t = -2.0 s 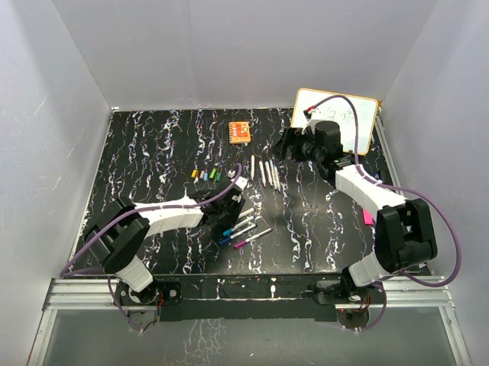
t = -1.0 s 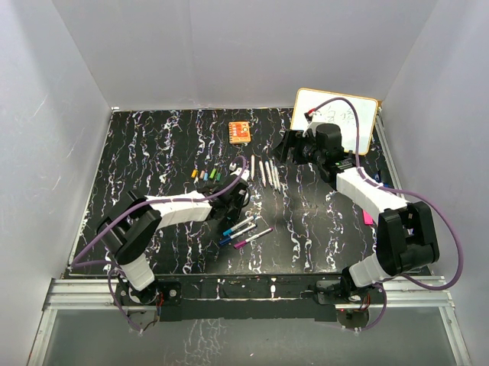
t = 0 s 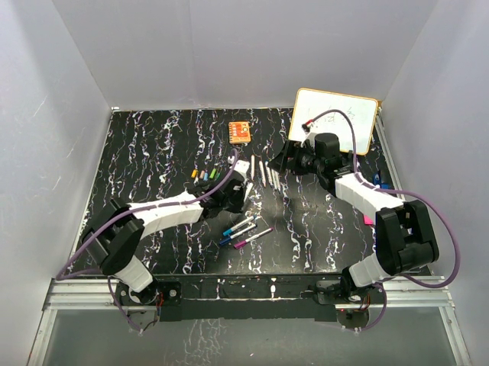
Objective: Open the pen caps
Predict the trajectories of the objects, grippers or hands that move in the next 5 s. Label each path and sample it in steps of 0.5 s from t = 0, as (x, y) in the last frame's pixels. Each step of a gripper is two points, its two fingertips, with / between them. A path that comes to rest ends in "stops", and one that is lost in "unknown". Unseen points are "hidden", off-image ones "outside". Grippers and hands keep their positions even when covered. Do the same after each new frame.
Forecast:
white pen with teal tip: (247, 194) (262, 175) (272, 171) (276, 166) (277, 165) (277, 165) (276, 165) (276, 165) (281, 150) (286, 143) (290, 158)
teal pen cap: hidden (259, 194) (267, 188) (271, 185) hidden hidden hidden (271, 182) (257, 193) (246, 191) hidden
left gripper: (246, 204)/(242, 201) (263, 186)/(260, 183) (272, 182)/(268, 178) (275, 178)/(271, 174) (278, 181)/(270, 172) (279, 185)/(270, 175) (278, 187)/(270, 179) (276, 188)/(271, 183) (261, 200)/(257, 195) (246, 196)/(242, 192) (230, 184)/(226, 182)
right gripper: (269, 164)/(280, 172) (266, 167)/(279, 175) (267, 165)/(278, 174) (270, 166)/(276, 171) (270, 165)/(276, 169) (270, 165)/(276, 169) (270, 165)/(275, 169) (270, 165)/(275, 169) (276, 149)/(281, 153) (281, 141)/(286, 146) (286, 157)/(291, 160)

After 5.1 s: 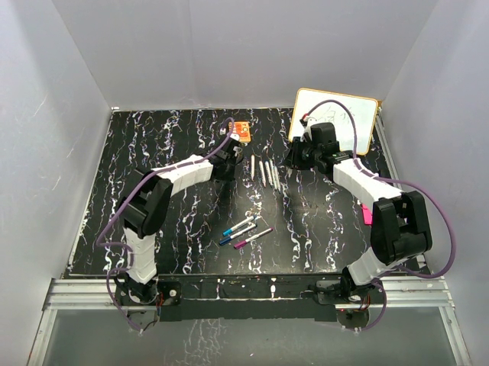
white pen with teal tip: (291, 162) (291, 167) (291, 175) (290, 179) (290, 179) (287, 178) stops
white pen with light blue tip: (241, 224) (241, 224) (241, 224) (241, 224) (241, 224) (241, 224) (241, 224) (241, 224) (241, 224) hidden (241, 204)
left gripper: (226, 181)/(222, 179) (226, 181)/(222, 179) (226, 181)/(221, 179) (225, 177)/(218, 175) (224, 170)/(215, 169) (233, 199)/(224, 199) (240, 215)/(231, 214) (240, 224)/(232, 220) (239, 230)/(233, 223) (238, 228)/(235, 224) (239, 216)/(235, 213)
right gripper: (287, 161)/(293, 164) (287, 165)/(293, 168) (288, 173)/(293, 174) (288, 177)/(293, 178) (288, 177)/(293, 178) (285, 175)/(293, 176) (282, 165)/(291, 170) (280, 159)/(289, 166) (277, 156)/(287, 166) (276, 156)/(287, 167) (274, 162)/(285, 171)

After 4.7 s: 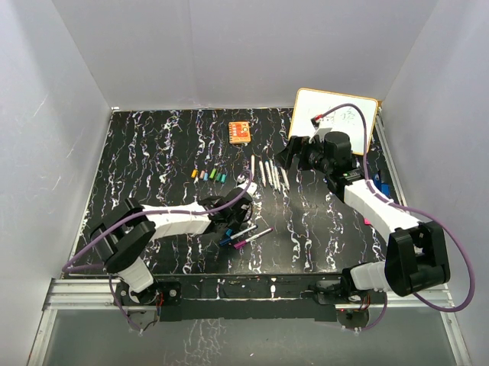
white pen with light blue tip: hidden (241, 204) (257, 186) (268, 174) (273, 172) (273, 171) (273, 170) (274, 169) (274, 168) (274, 166) (272, 159)
light blue pen cap: (229, 232) (231, 219) (250, 204) (264, 194) (270, 191) (270, 189) hidden (271, 187) (271, 185) (271, 183) (263, 191)
left gripper: (238, 224)/(235, 220) (240, 211)/(236, 207) (257, 195)/(253, 191) (269, 185)/(265, 181) (275, 182)/(270, 178) (273, 193)/(265, 186) (275, 195)/(267, 188) (275, 192)/(270, 188) (275, 190)/(270, 185) (274, 188)/(270, 183) (268, 197)/(263, 193)
right gripper: (276, 158)/(287, 169) (272, 165)/(284, 173) (269, 168)/(281, 176) (267, 169)/(278, 175) (269, 168)/(275, 172) (268, 168)/(274, 172) (268, 168)/(274, 172) (268, 167)/(274, 172) (267, 167)/(274, 172) (267, 166)/(274, 171) (267, 161)/(273, 165)

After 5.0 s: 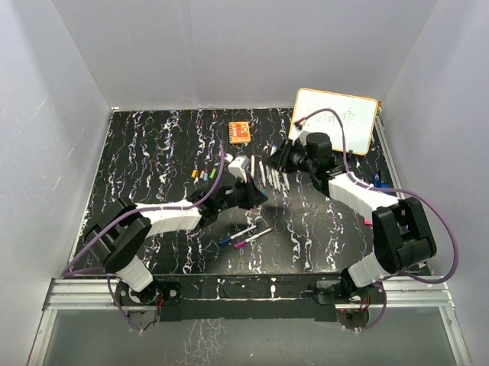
white pen with light blue tip: (272, 159) (282, 131) (289, 154) (290, 160) (292, 162) (293, 165) (295, 169) (297, 175) stops
light blue pen cap: (263, 191) hidden hidden hidden hidden hidden hidden hidden (230, 179) hidden hidden
left gripper: (267, 198)/(263, 194) (258, 209)/(253, 205) (238, 183)/(233, 181) (236, 181)/(232, 180) (233, 183)/(229, 181) (233, 183)/(228, 181) (232, 183)/(228, 181) (233, 183)/(227, 181) (234, 178)/(227, 177) (230, 184)/(222, 182) (235, 205)/(226, 204)
right gripper: (267, 160)/(273, 165) (277, 133)/(282, 137) (286, 153)/(291, 156) (286, 159)/(292, 162) (288, 161)/(293, 163) (290, 164)/(295, 167) (292, 168)/(297, 170) (295, 173)/(300, 174) (295, 177)/(301, 178) (293, 176)/(301, 177) (291, 172)/(301, 174)

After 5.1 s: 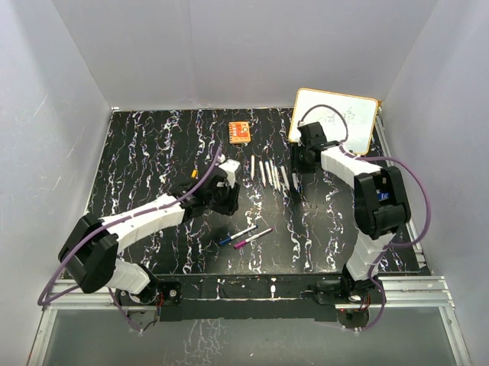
white pen with dark blue tip: (242, 233) (242, 233) (242, 233) (242, 233) (242, 233) (243, 230) (244, 227) (247, 194) (257, 180) (265, 175) (269, 173)
dark blue pen cap: (225, 242) (225, 242) hidden hidden hidden hidden hidden hidden (250, 200) (259, 194) (264, 193)
left gripper: (237, 211)/(228, 210) (237, 232)/(228, 228) (236, 241)/(229, 234) (236, 240)/(231, 233) (236, 240)/(232, 234) (238, 237)/(234, 233) (240, 234)/(237, 230) (243, 208)/(239, 204) (255, 191)/(250, 188) (265, 185)/(261, 181) (269, 183)/(264, 179)
right gripper: (291, 170)/(301, 172) (287, 166)/(297, 172) (285, 164)/(295, 173) (284, 164)/(295, 173) (284, 164)/(294, 173) (283, 165)/(294, 173) (281, 165)/(293, 174) (274, 170)/(287, 177) (265, 170)/(280, 178) (262, 171)/(275, 177) (263, 171)/(271, 176)

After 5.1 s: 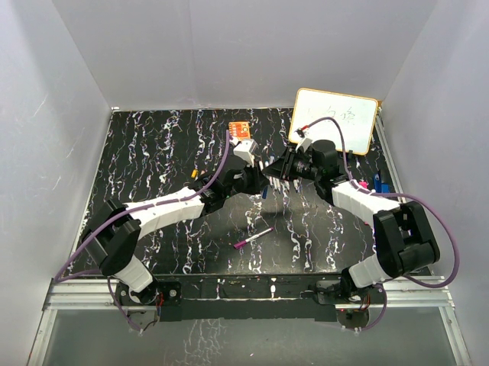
white pen with dark blue tip: (269, 173) (269, 173) (269, 173) (269, 172) (269, 172) (265, 168) (273, 136) (286, 136) (292, 159) (297, 172) (302, 184)
left gripper: (269, 183)/(264, 179) (271, 184)/(264, 179) (273, 188)/(264, 181) (272, 192)/(264, 185) (271, 192)/(266, 187) (268, 190)/(264, 186) (261, 207)/(257, 203) (245, 204)/(241, 201) (225, 188)/(220, 186) (216, 186)/(211, 185) (207, 184)/(202, 184)
right gripper: (264, 171)/(270, 175) (264, 170)/(271, 175) (265, 170)/(271, 175) (264, 170)/(271, 175) (264, 169)/(270, 174) (260, 166)/(266, 171) (271, 132)/(276, 137) (283, 131)/(288, 135) (290, 152)/(295, 154) (295, 164)/(300, 166) (300, 176)/(305, 177)

